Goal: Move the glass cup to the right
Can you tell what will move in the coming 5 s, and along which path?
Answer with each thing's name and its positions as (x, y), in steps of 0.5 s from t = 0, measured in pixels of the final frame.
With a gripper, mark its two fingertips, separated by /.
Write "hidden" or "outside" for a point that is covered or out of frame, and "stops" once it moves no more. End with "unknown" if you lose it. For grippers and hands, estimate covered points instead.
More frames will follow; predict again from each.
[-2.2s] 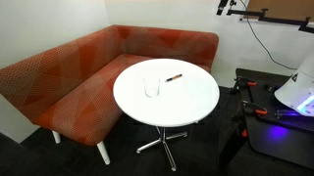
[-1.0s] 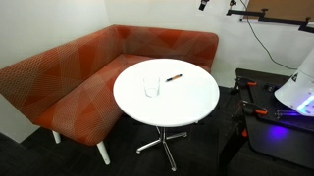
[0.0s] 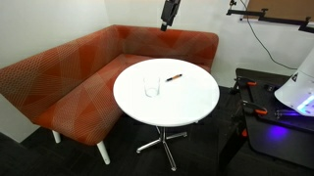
gripper: (168, 26)/(163, 31) (165, 32)/(160, 38) (163, 42)/(157, 48) (158, 55)/(152, 62) (156, 63)/(151, 70) (158, 66)/(152, 74) (157, 70)/(151, 78) (157, 73)/(151, 81) (156, 75)/(151, 81) (154, 77)/(152, 81) (153, 79)/(153, 80)

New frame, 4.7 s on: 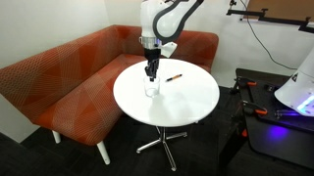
clear glass cup: (152, 87) (150, 86) (150, 83) (151, 80) (153, 75) (157, 72) (161, 70) (166, 67) (169, 64) (172, 63) (174, 62)
gripper: (154, 78)/(152, 81) (153, 79)/(153, 80) (153, 79)/(153, 79) (154, 75)/(154, 75) (157, 69)/(156, 70) (161, 67)/(161, 67) (166, 66)/(165, 66) (171, 63)/(170, 63) (174, 60)/(174, 60) (177, 59)/(177, 59) (179, 58)/(179, 58)

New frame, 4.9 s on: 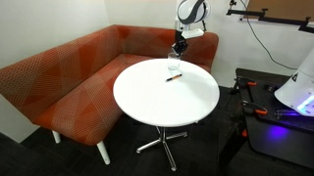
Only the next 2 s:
gripper: (179, 58)/(178, 58) (183, 60)/(182, 60) (185, 59)/(182, 59) (188, 53)/(179, 56) (188, 44)/(177, 48)

